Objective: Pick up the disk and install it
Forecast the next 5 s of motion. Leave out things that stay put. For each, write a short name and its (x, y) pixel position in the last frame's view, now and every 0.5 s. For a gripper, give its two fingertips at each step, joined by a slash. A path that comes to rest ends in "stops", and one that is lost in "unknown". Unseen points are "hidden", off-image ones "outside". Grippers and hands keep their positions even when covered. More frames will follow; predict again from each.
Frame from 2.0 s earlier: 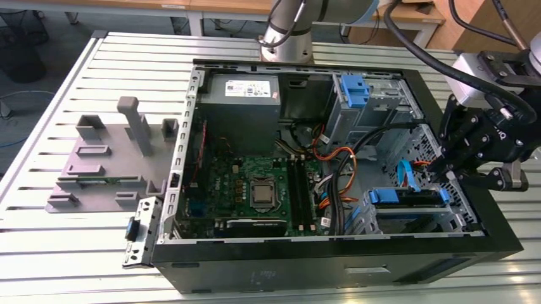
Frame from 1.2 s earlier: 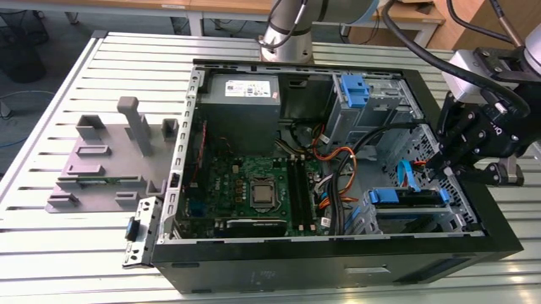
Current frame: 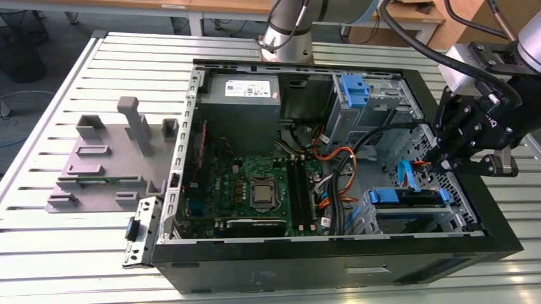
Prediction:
black SATA power connector with orange wires: (431, 162) (434, 162) (439, 163) (442, 164) (441, 166) (438, 167) (432, 168) (426, 169) (425, 172) (426, 175) (427, 178)
black two-finger gripper: (424, 159)/(429, 167) (428, 159)/(432, 167) (432, 159)/(436, 167) (436, 159)/(440, 168) (435, 161)/(440, 169) (432, 163)/(437, 172) (428, 164)/(432, 173) (423, 166)/(426, 174) (422, 168)/(425, 177) (423, 171)/(426, 180) (424, 175)/(427, 183)

